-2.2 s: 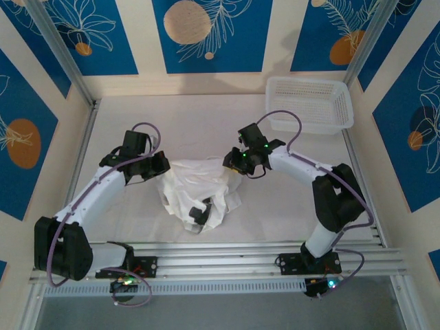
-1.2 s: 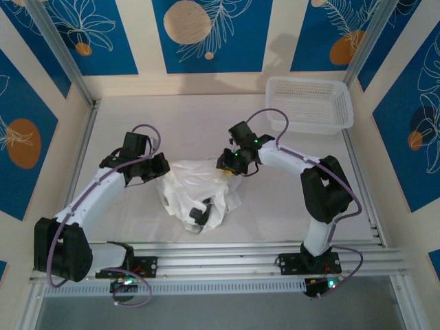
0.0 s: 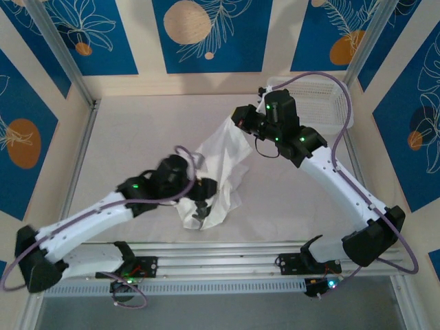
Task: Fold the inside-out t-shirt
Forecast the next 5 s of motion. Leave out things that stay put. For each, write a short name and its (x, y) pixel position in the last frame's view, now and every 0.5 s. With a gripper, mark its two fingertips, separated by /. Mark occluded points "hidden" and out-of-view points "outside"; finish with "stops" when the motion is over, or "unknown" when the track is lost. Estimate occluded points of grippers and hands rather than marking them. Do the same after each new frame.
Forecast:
white t-shirt: (212, 176) (213, 168) (199, 141) (202, 144) (223, 171) (228, 175) (228, 173) (231, 169) (245, 173) (276, 186) (277, 187)
robot's left gripper: (202, 179)/(215, 182) (190, 186)/(190, 186) (143, 94)/(143, 94) (167, 79)/(175, 80) (169, 154)/(182, 153) (188, 183)/(203, 188) (179, 181)/(189, 187) (174, 176)/(175, 176) (173, 167)/(173, 166) (179, 174)/(188, 173) (229, 178)/(237, 180)
robot's right gripper: (241, 110)/(241, 110) (256, 105)/(257, 105) (263, 84)/(263, 84) (282, 76)/(282, 77) (298, 137)/(298, 137) (296, 139)/(296, 139) (313, 138)/(313, 139) (335, 141)/(335, 142) (364, 140)/(364, 141) (356, 141)/(356, 141) (350, 143)/(350, 144)

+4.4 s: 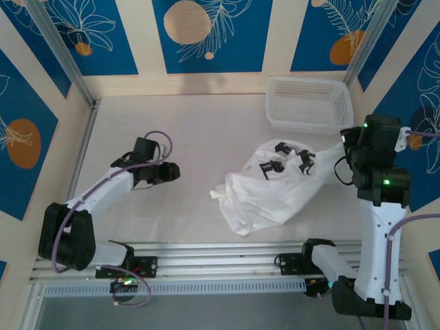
white t-shirt: (276, 186) (277, 186) (278, 186) (273, 165) (250, 94) (244, 115) (245, 159) (249, 196) stops
robot's left gripper: (169, 172)/(178, 171) (229, 176)/(236, 178) (225, 179)/(229, 180) (206, 136)/(206, 136) (86, 56)/(86, 56) (57, 61)/(57, 61) (142, 99)/(142, 99) (167, 153)/(167, 153) (173, 140)/(176, 137) (161, 144)/(166, 141) (165, 152)/(171, 148)
robot's right gripper: (364, 137)/(364, 138) (350, 143)/(350, 144) (349, 143)/(350, 143) (347, 113)/(348, 113) outside/(392, 0) outside (351, 45)/(351, 45) (310, 127)/(310, 128) (304, 129)/(305, 129) stops

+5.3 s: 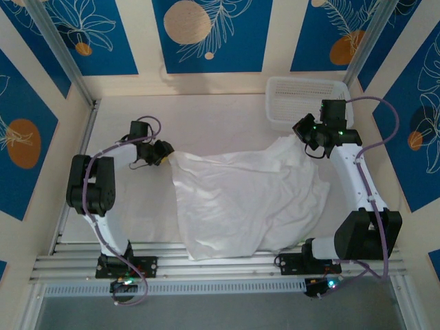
white t-shirt: (249, 198) (249, 198) (250, 197) (241, 74) (241, 111) (223, 141) (205, 162) (209, 170) (208, 167) stops
robot's left gripper: (166, 153)/(172, 149) (171, 152)/(174, 149) (173, 148)/(173, 148) (84, 41)/(84, 41) (55, 67)/(55, 67) (53, 71)/(53, 71) (108, 101)/(120, 95) (121, 105)/(134, 98) (151, 168)/(151, 168) (142, 154)/(142, 154) (134, 137)/(145, 130)
robot's right gripper: (303, 130)/(303, 130) (303, 130)/(304, 130) (306, 120)/(307, 120) (404, 13)/(404, 13) outside outside (241, 56)/(252, 63) (265, 63)/(278, 73) (282, 170)/(283, 171) (280, 180)/(280, 180) (289, 169)/(293, 174)

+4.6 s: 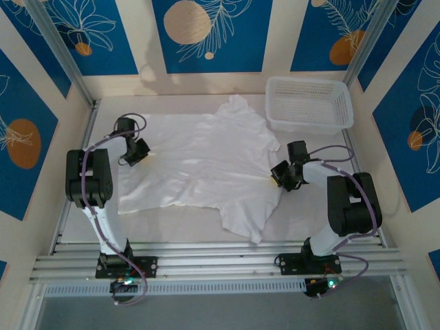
white t-shirt: (206, 164) (206, 164) (206, 164) (206, 164) (209, 165) (211, 166) (213, 168) (213, 168) (214, 170) (214, 165) (214, 158)
robot's left gripper: (143, 152)/(143, 152) (133, 141)/(144, 135) (122, 180)/(135, 173) (121, 186)/(135, 178) (121, 186)/(135, 177) (115, 201)/(129, 192) (125, 220)/(135, 212) (126, 219)/(134, 211) (124, 212)/(124, 212) (120, 191)/(120, 191) (122, 178)/(122, 178)
robot's right gripper: (280, 180)/(281, 180) (288, 184)/(293, 190) (280, 208)/(285, 212) (279, 204)/(284, 208) (277, 202)/(283, 207) (290, 194)/(290, 194) (294, 194)/(294, 194) (295, 193)/(295, 194) (300, 199)/(300, 199) (300, 189)/(301, 190) (298, 171)/(298, 171)

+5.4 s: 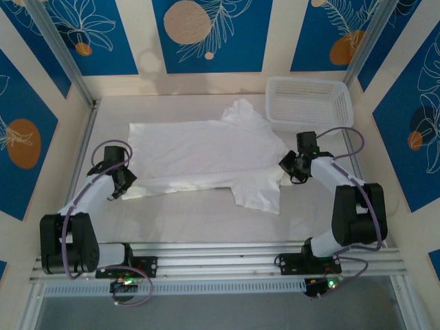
white t-shirt: (213, 156) (213, 156) (213, 156) (213, 156) (211, 154) (209, 153) (209, 157) (209, 169) (209, 181) (209, 186) (209, 186)
robot's left gripper: (121, 180)/(121, 180) (119, 186)/(126, 179) (133, 168)/(143, 162) (148, 177)/(160, 173) (147, 180)/(160, 175) (146, 183)/(159, 178) (152, 173)/(152, 173) (141, 202)/(141, 202) (132, 213)/(144, 204) (127, 183)/(143, 175) (128, 187)/(143, 179)
robot's right gripper: (292, 168)/(293, 169) (286, 162)/(292, 167) (281, 188)/(290, 194) (277, 201)/(279, 202) (266, 169)/(266, 170) (266, 129)/(274, 135) (268, 174)/(268, 175) (270, 192)/(271, 193) (275, 184)/(279, 186) (272, 140)/(278, 140) (269, 141)/(279, 140)

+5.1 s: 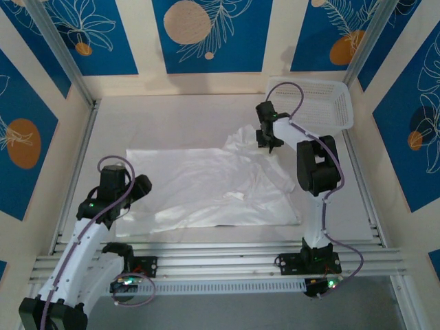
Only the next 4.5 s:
robot's left gripper: (128, 187)/(143, 179) (128, 188)/(144, 180) (129, 189)/(144, 181) (129, 189)/(144, 181) (129, 190)/(144, 182) (120, 168)/(135, 159) (122, 149)/(132, 143) (129, 146)/(129, 146) (125, 147)/(125, 147) (121, 159)/(121, 159)
robot's right gripper: (270, 143)/(279, 142) (280, 143)/(291, 147) (269, 149)/(279, 153) (267, 148)/(279, 152) (273, 148)/(274, 149) (273, 148)/(273, 149) (273, 146)/(273, 146) (273, 145)/(273, 145) (281, 149)/(281, 149) (290, 154)/(290, 154)

